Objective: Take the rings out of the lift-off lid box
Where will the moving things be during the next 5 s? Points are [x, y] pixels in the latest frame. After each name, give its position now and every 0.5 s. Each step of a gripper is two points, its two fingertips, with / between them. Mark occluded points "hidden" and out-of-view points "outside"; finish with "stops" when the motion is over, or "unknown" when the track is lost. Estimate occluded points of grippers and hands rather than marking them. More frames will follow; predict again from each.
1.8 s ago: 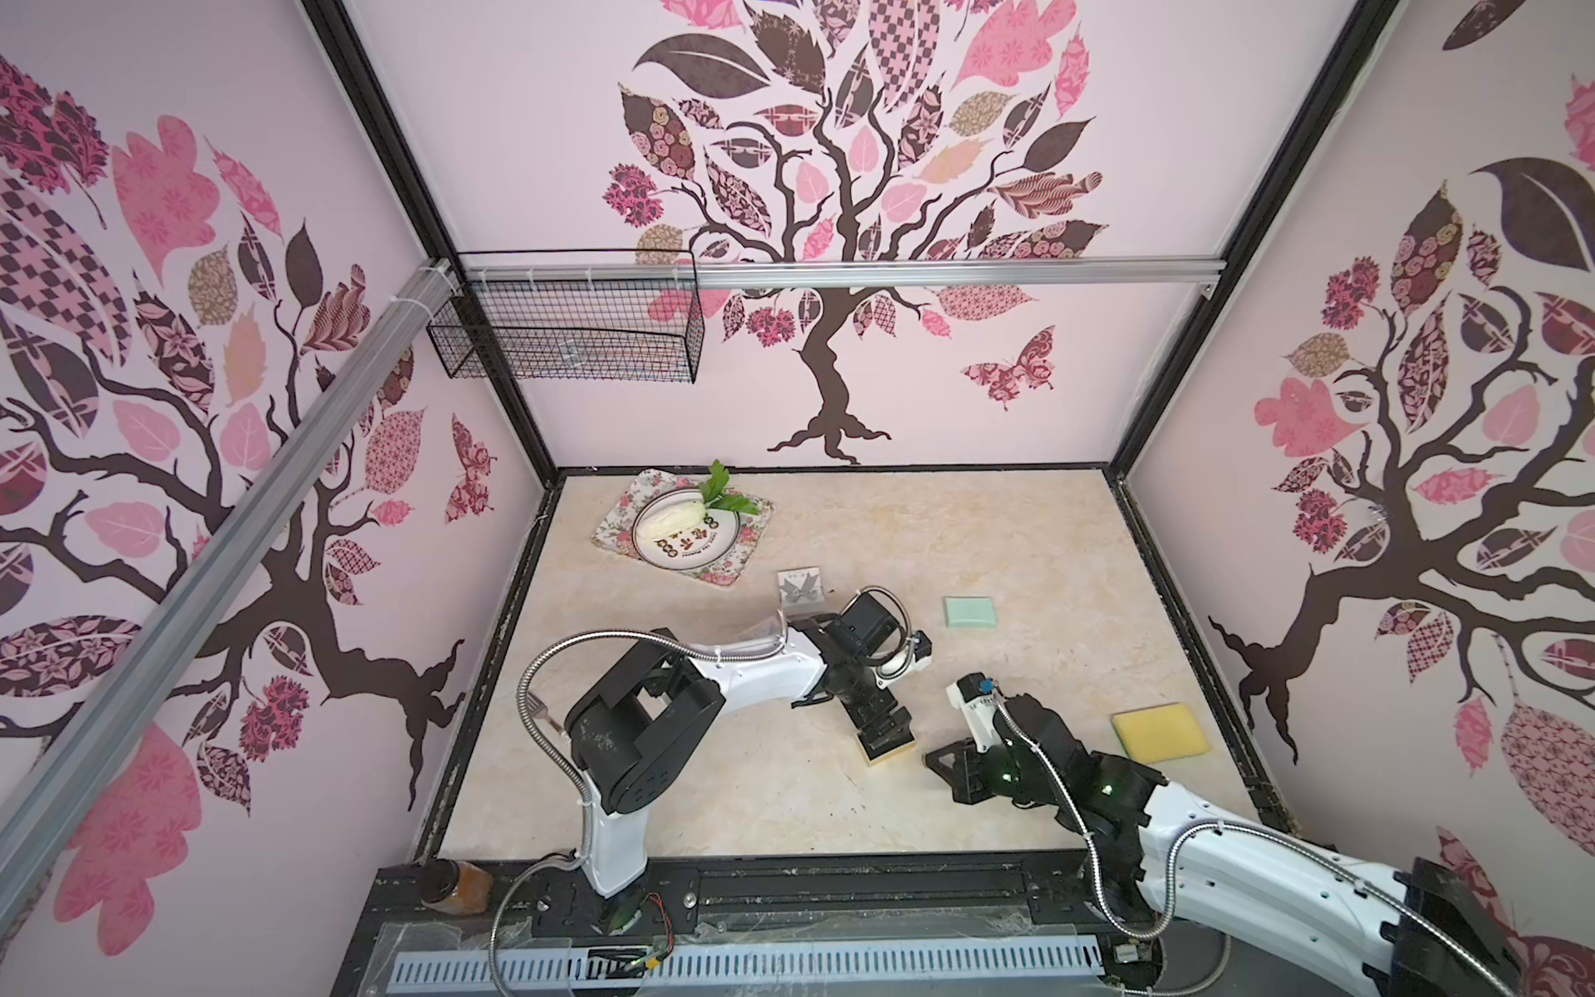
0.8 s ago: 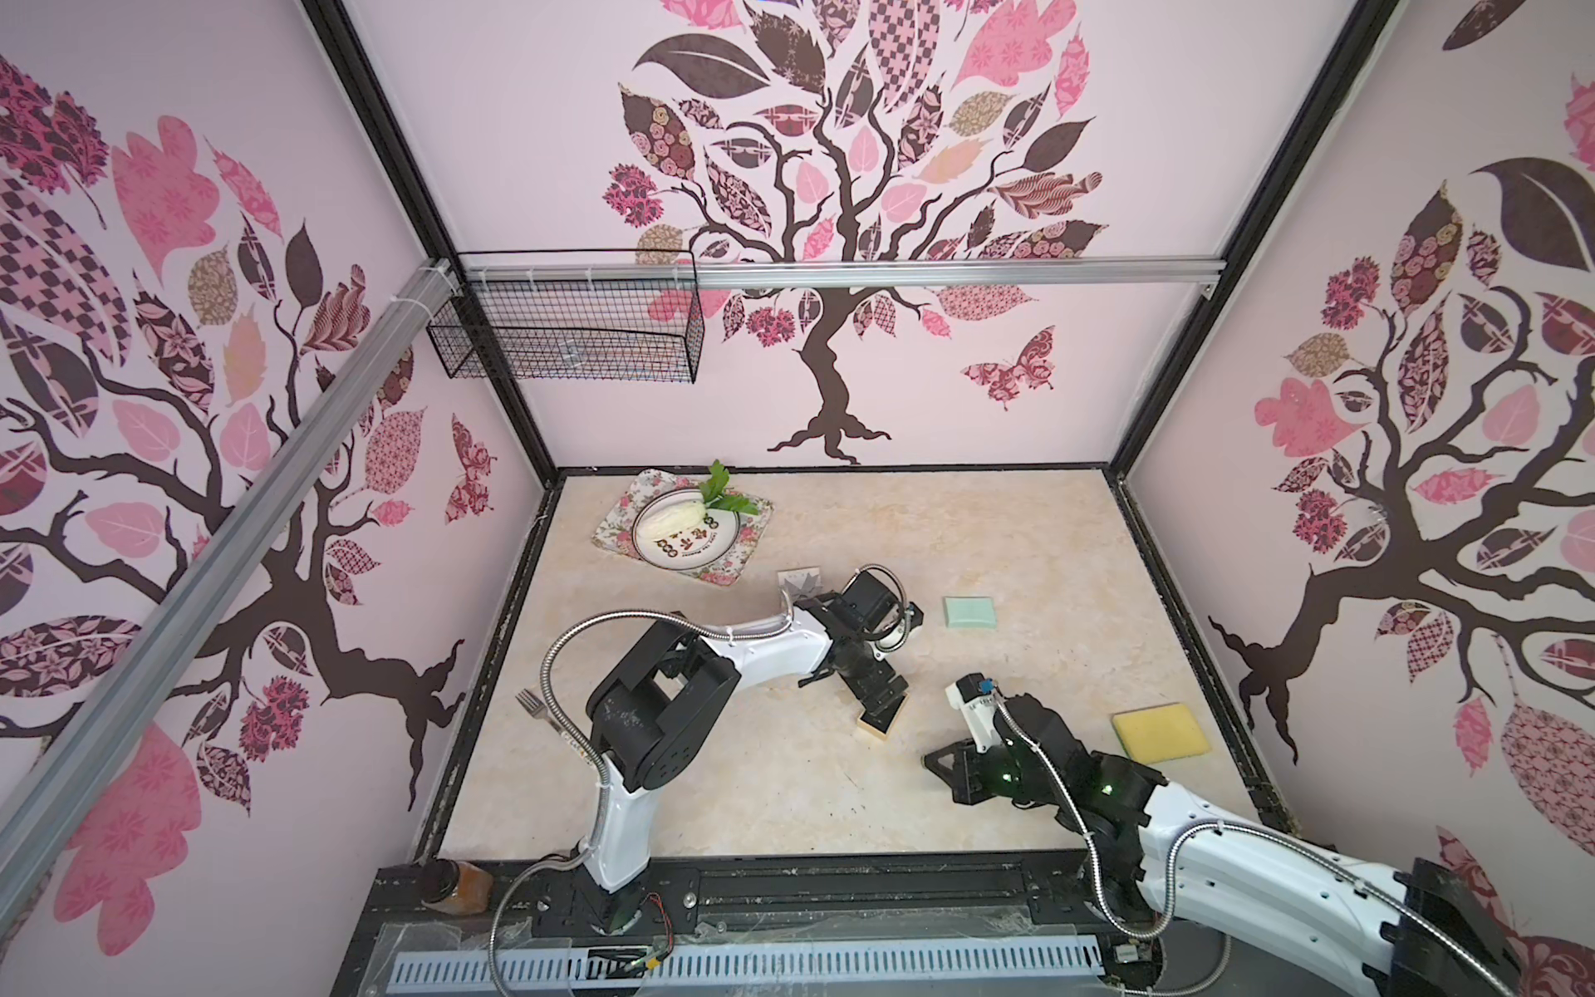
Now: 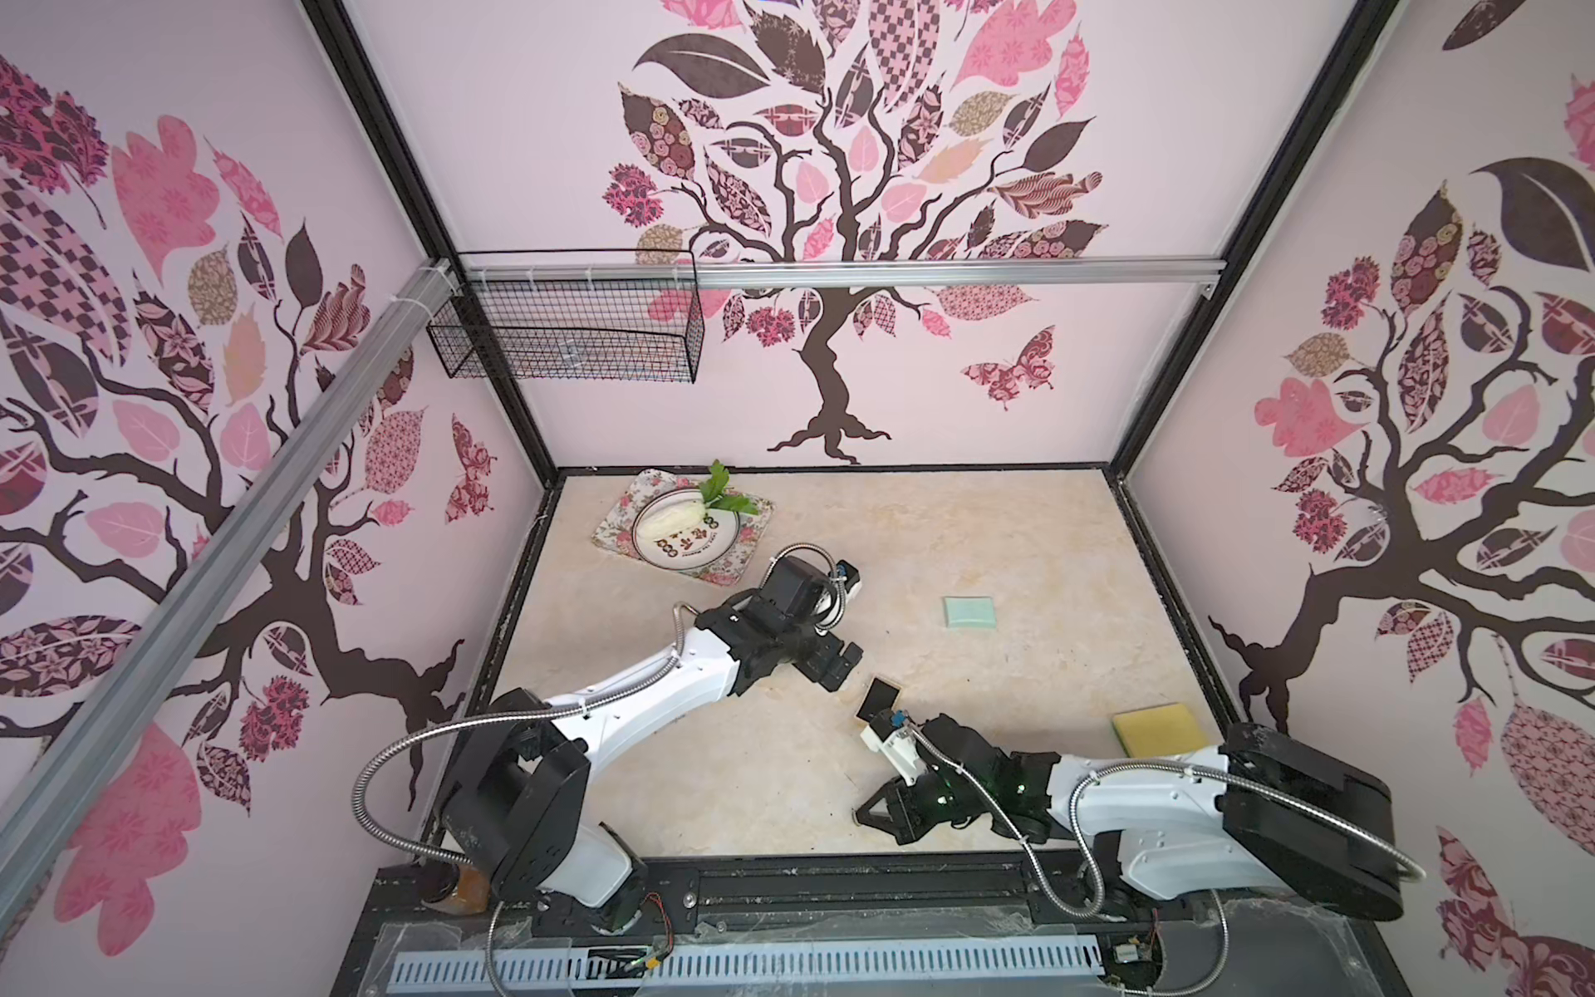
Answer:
left gripper: [832, 690]/[860, 653] [827, 698]/[855, 658] [827, 700]/[852, 663] [819, 707]/[846, 665] [823, 738]/[849, 699] [827, 755]/[852, 714] [827, 758]/[852, 715] [827, 758]/[852, 715] [832, 753]/[855, 712] stops
right gripper: [855, 818]/[860, 810] [835, 808]/[840, 800] [835, 803]/[840, 795] [874, 805]/[842, 770] [906, 777]/[880, 735] [900, 760]/[868, 716] [892, 759]/[862, 716] stops

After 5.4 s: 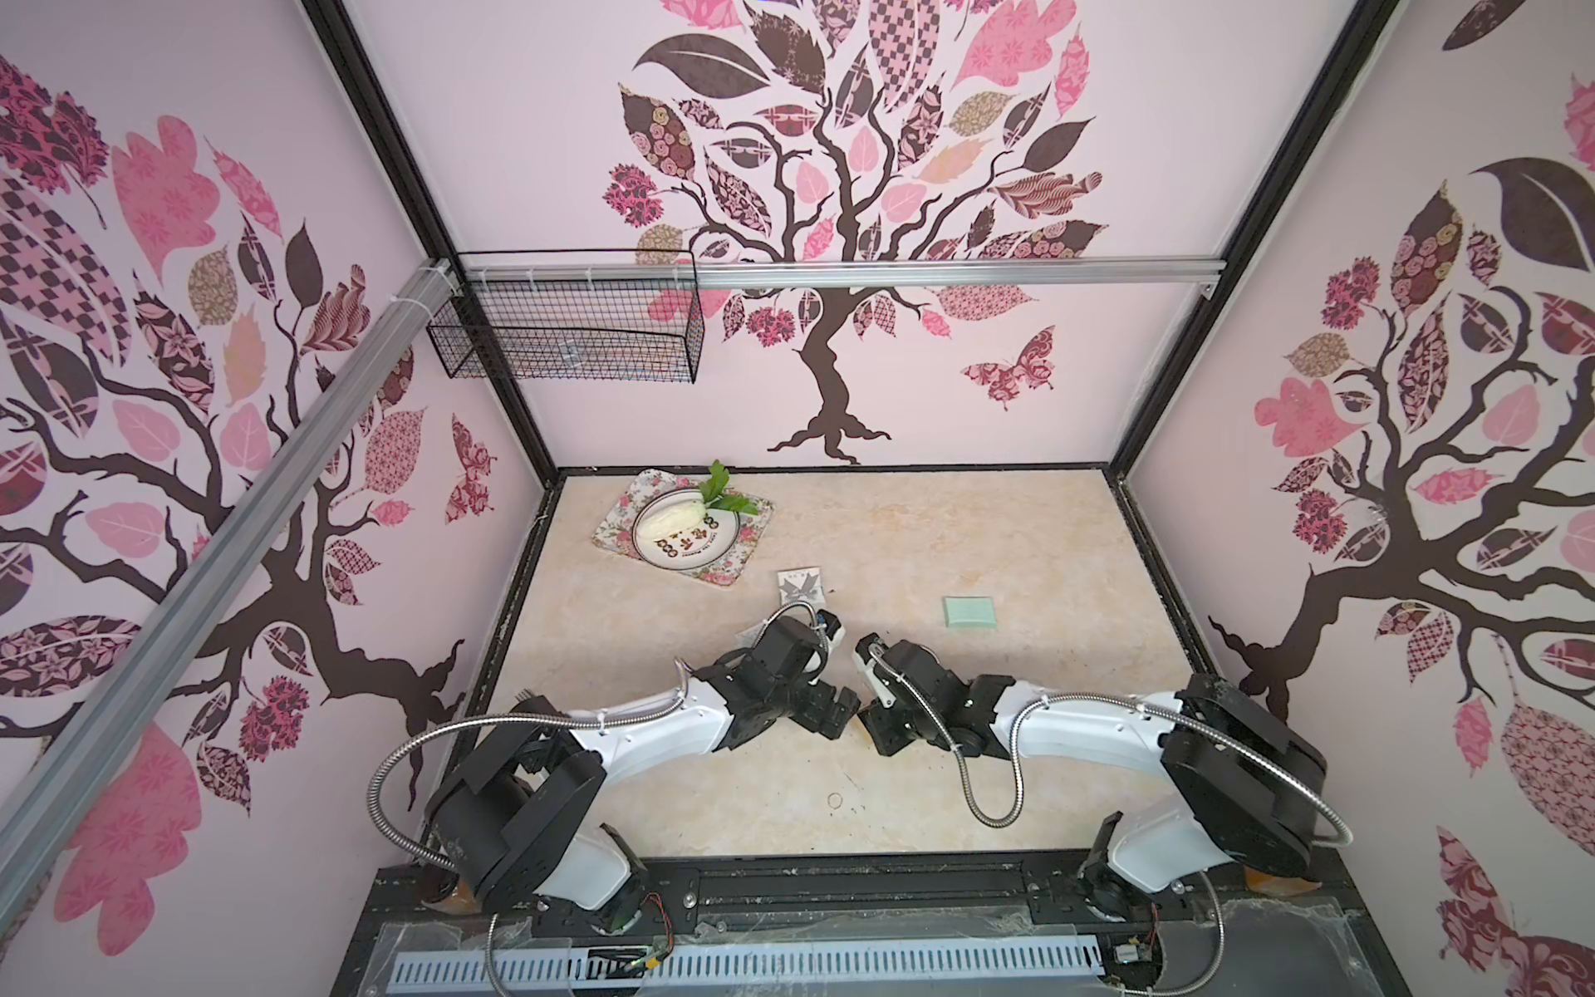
left gripper: [835, 738]/[857, 698] [839, 740]/[861, 700] [842, 740]/[862, 700] [842, 741]/[863, 702] [841, 743]/[863, 703] [828, 728]/[850, 684] [807, 723]/[829, 675] [789, 737]/[809, 688] stops
right gripper: [880, 753]/[862, 713] [882, 754]/[863, 713] [886, 753]/[866, 713] [888, 753]/[870, 714] [888, 742]/[874, 710] [881, 765]/[876, 748] [866, 795]/[870, 787] [850, 799]/[855, 792] [847, 797]/[851, 788] [859, 800]/[844, 778] [894, 775]/[863, 729]

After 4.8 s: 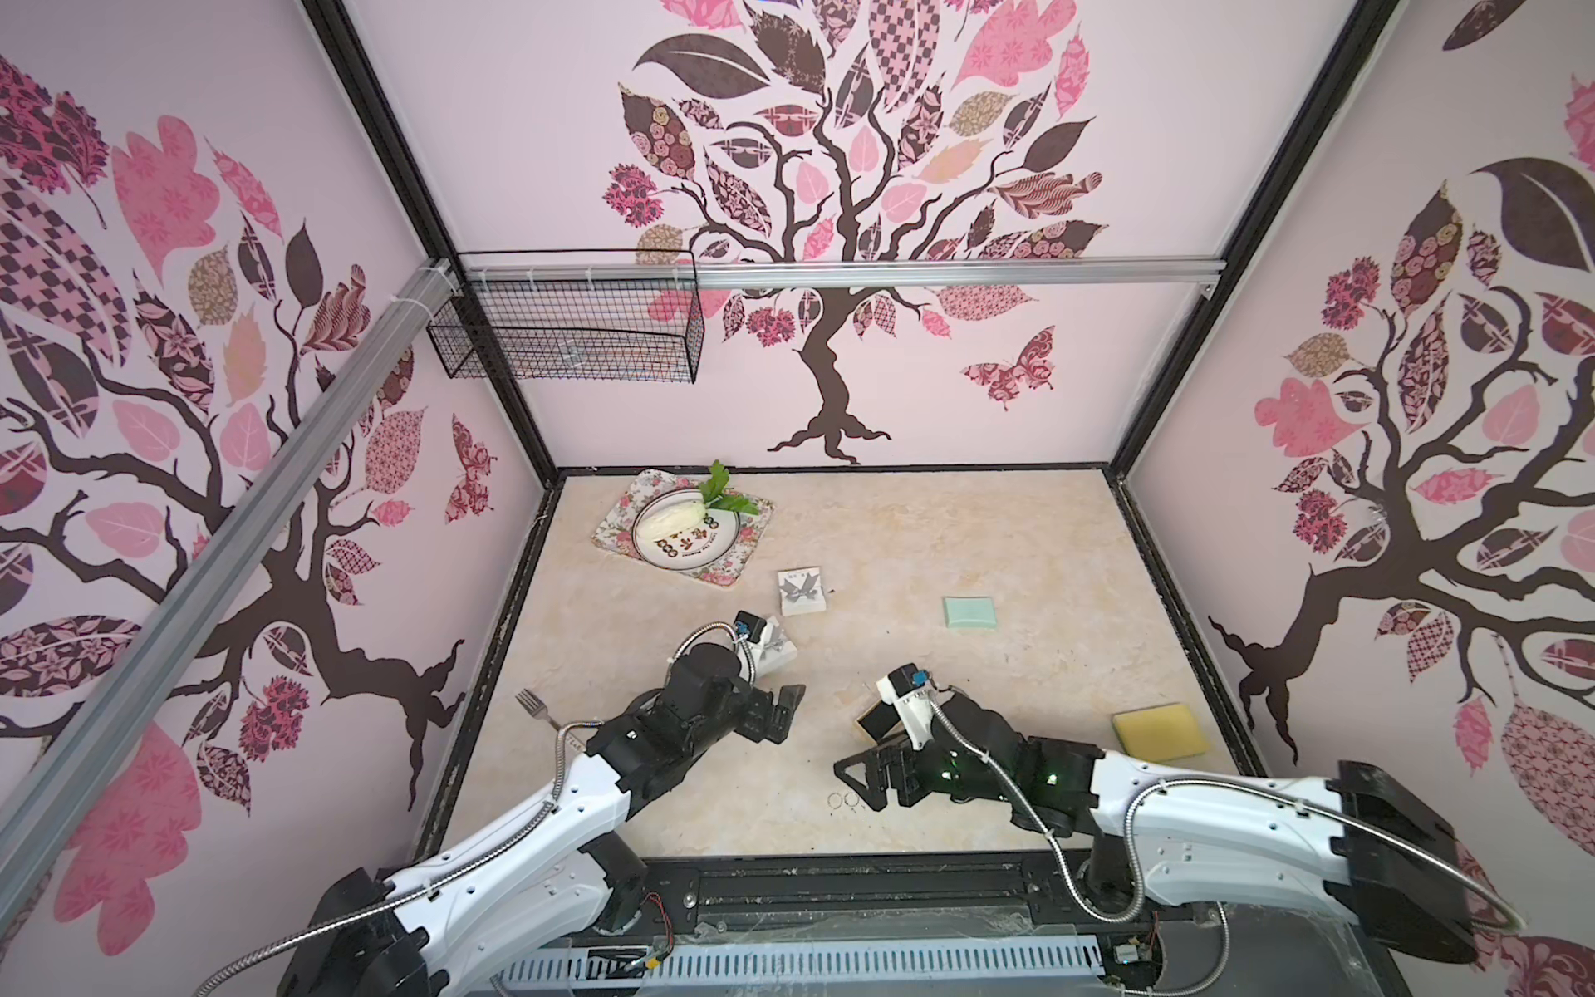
tan box base with black insert: [882, 718] [882, 718] [882, 718] [884, 713] [891, 685] [891, 663] stops
right gripper: [877, 808]/[835, 768] [895, 765]/[872, 717] [892, 754]/[882, 705] [890, 742]/[884, 691] [889, 708]/[881, 663] [893, 672]/[889, 629] [924, 633]/[927, 589] [950, 595]/[956, 553] [935, 592]/[940, 553] [938, 613]/[943, 575] [945, 641]/[948, 601]

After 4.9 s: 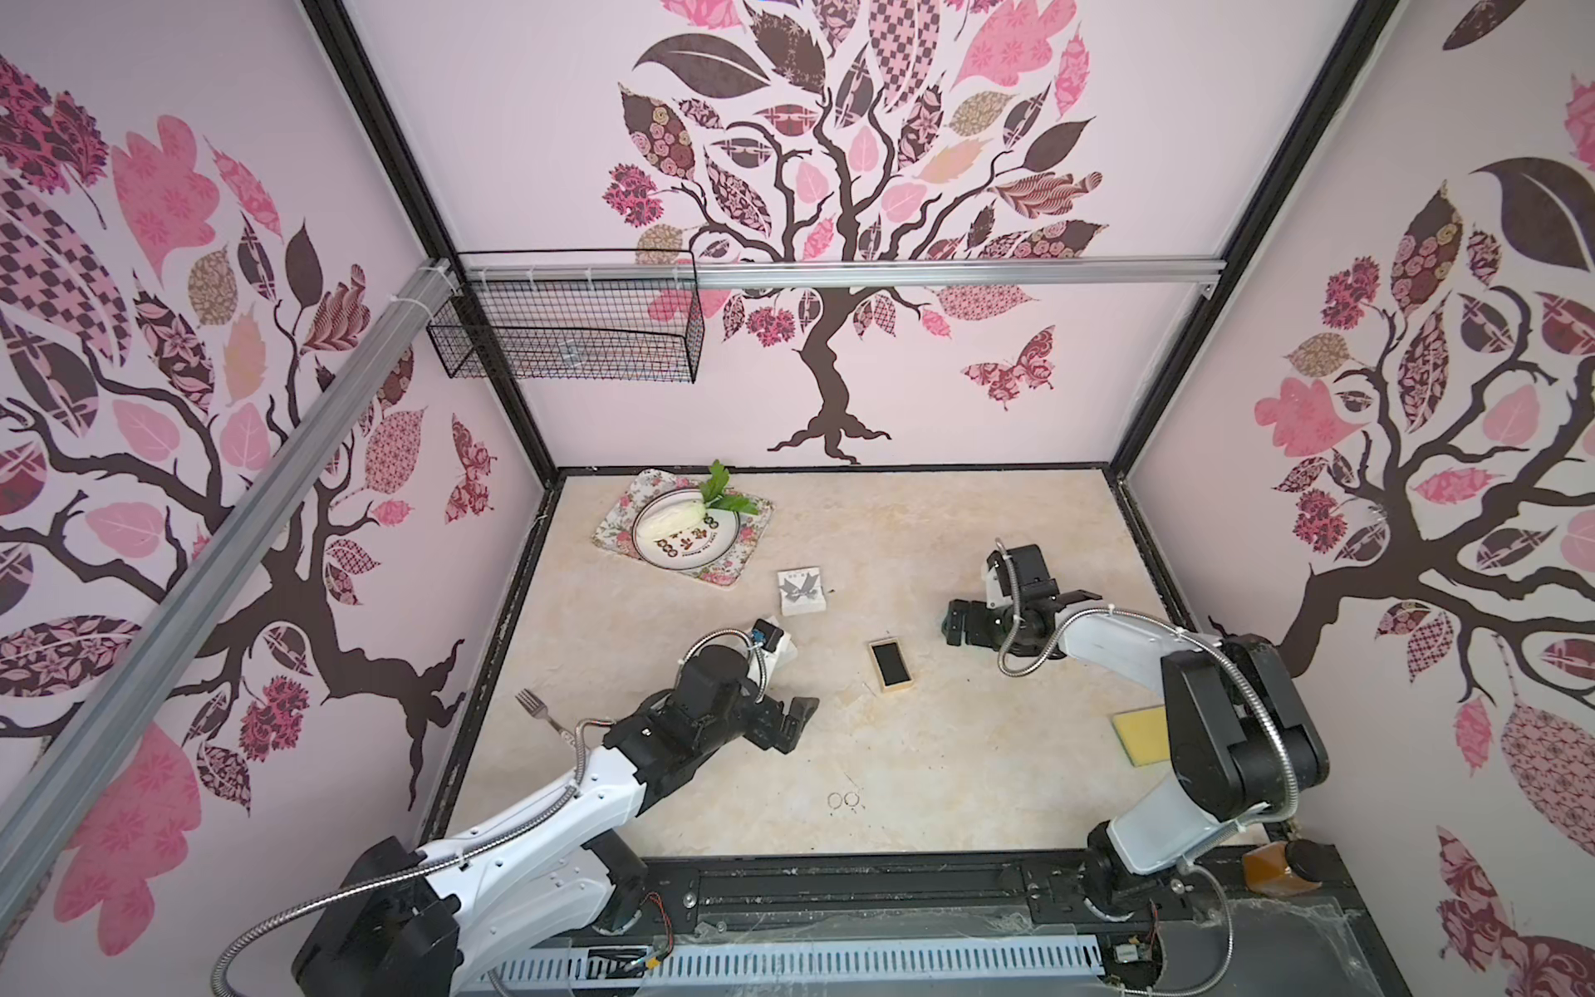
right gripper: [945, 643]/[950, 603] [945, 632]/[944, 591] [943, 637]/[940, 595] [944, 645]/[940, 602] [945, 646]/[940, 603] [923, 665]/[916, 621] [899, 694]/[890, 650] [890, 698]/[881, 653] [885, 693]/[878, 647] stops

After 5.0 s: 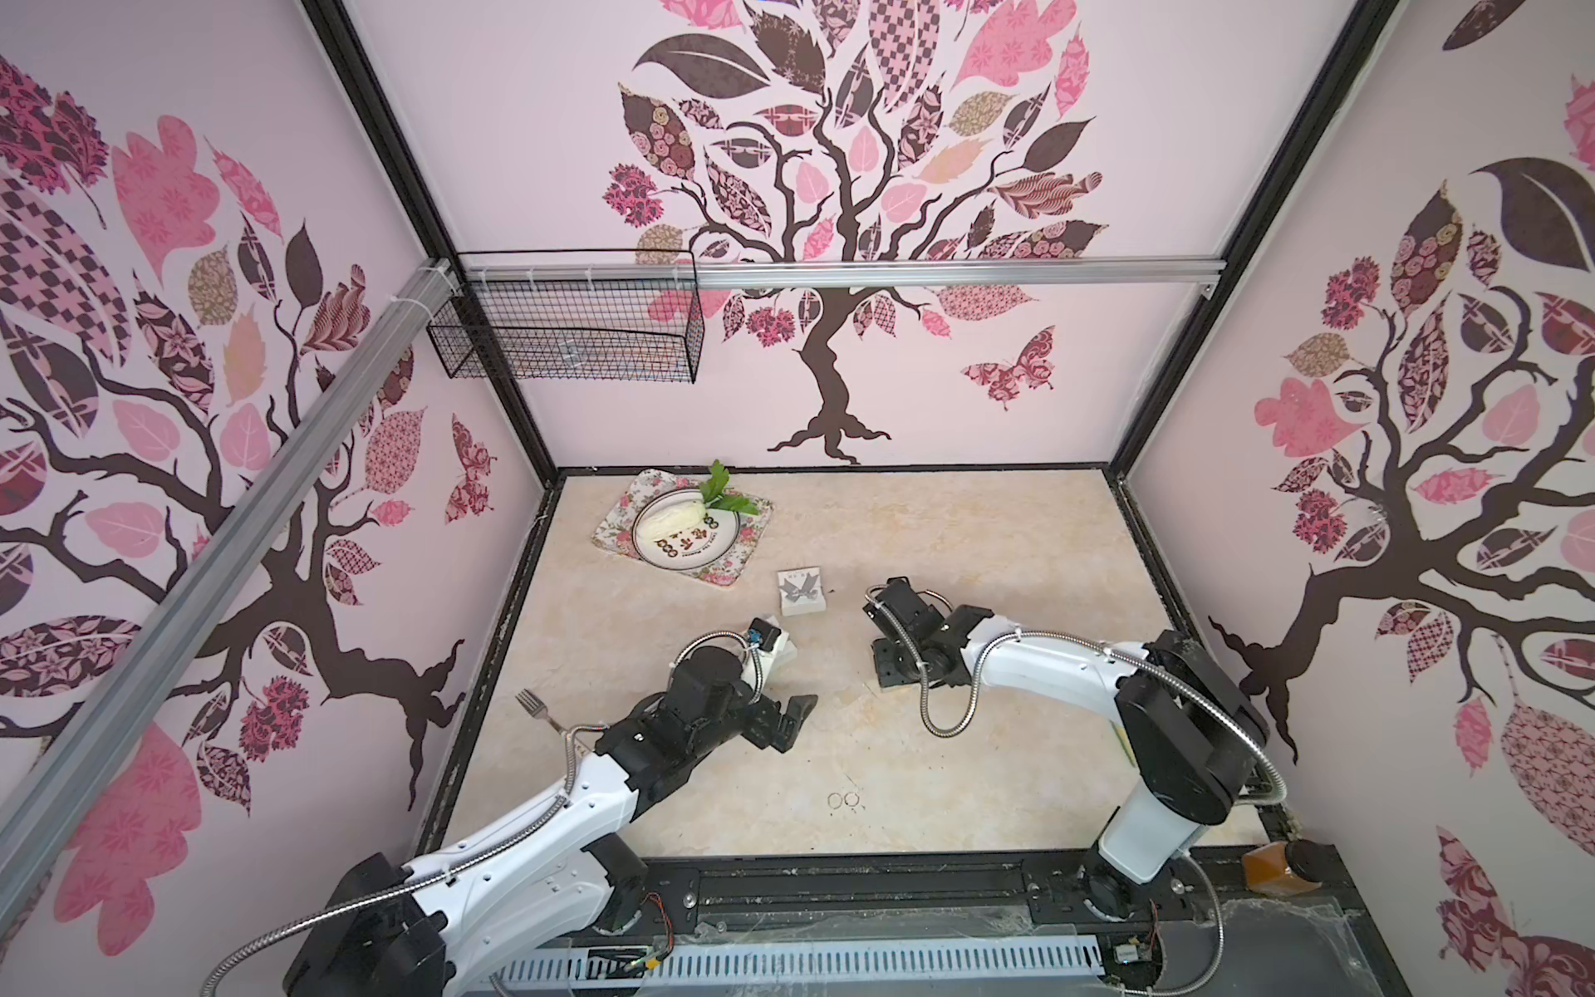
left gripper: [788, 750]/[815, 695] [788, 750]/[815, 695] [788, 750]/[815, 695] [788, 750]/[815, 695] [799, 742]/[826, 689] [843, 710]/[868, 667] [866, 694]/[890, 655] [871, 692]/[892, 654] [871, 694]/[891, 654] [850, 700]/[871, 655] [796, 716]/[819, 656]

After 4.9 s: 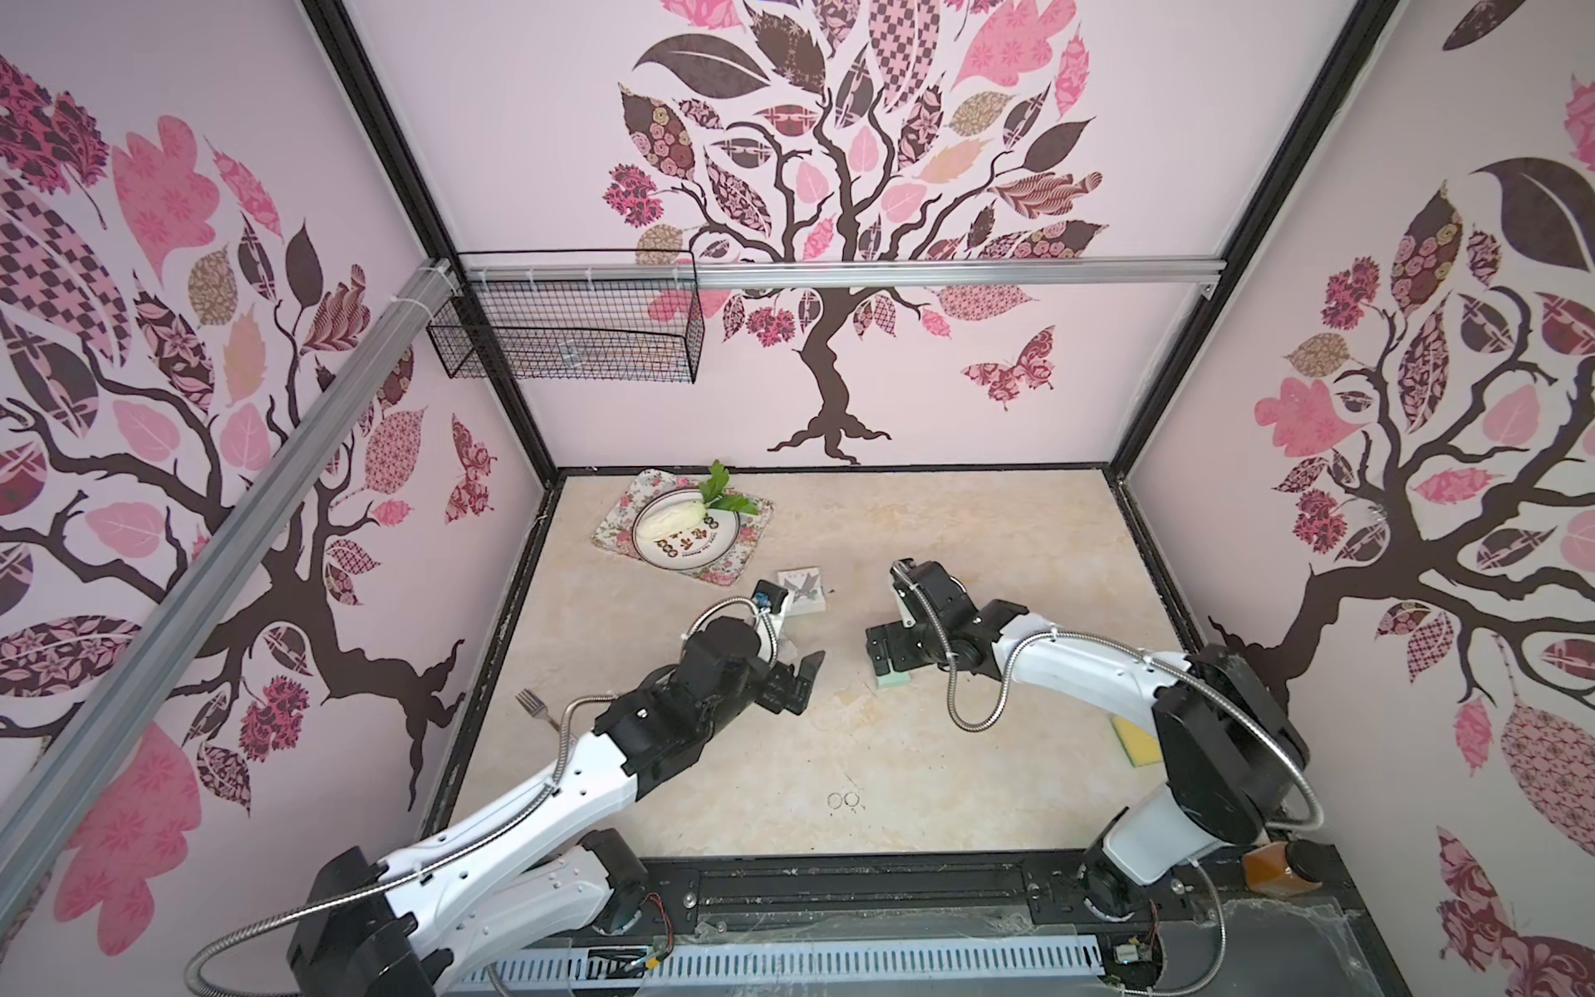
mint green box lid: [890, 661] [887, 654] [891, 637] [924, 579] [950, 533] stops
white gift box with silver bow: [800, 591] [800, 591] [800, 591] [800, 591] [800, 591] [800, 591] [800, 591] [800, 591] hidden hidden [890, 628]
left gripper: [800, 713]/[822, 653] [781, 728]/[803, 668] [765, 741]/[788, 680] [767, 742]/[789, 680] [768, 743]/[790, 680] [765, 741]/[788, 678] [761, 752]/[789, 687] [758, 760]/[792, 695] [758, 760]/[793, 695] [764, 766]/[800, 701] [795, 771]/[844, 718]
right gripper: [875, 675]/[867, 628] [873, 673]/[866, 628] [878, 659]/[871, 617] [908, 599]/[904, 559] [929, 551]/[928, 513] [921, 547]/[918, 505] [836, 577]/[830, 533] [771, 598]/[763, 555] [774, 612]/[766, 572] [793, 620]/[786, 578] [861, 646]/[846, 613]

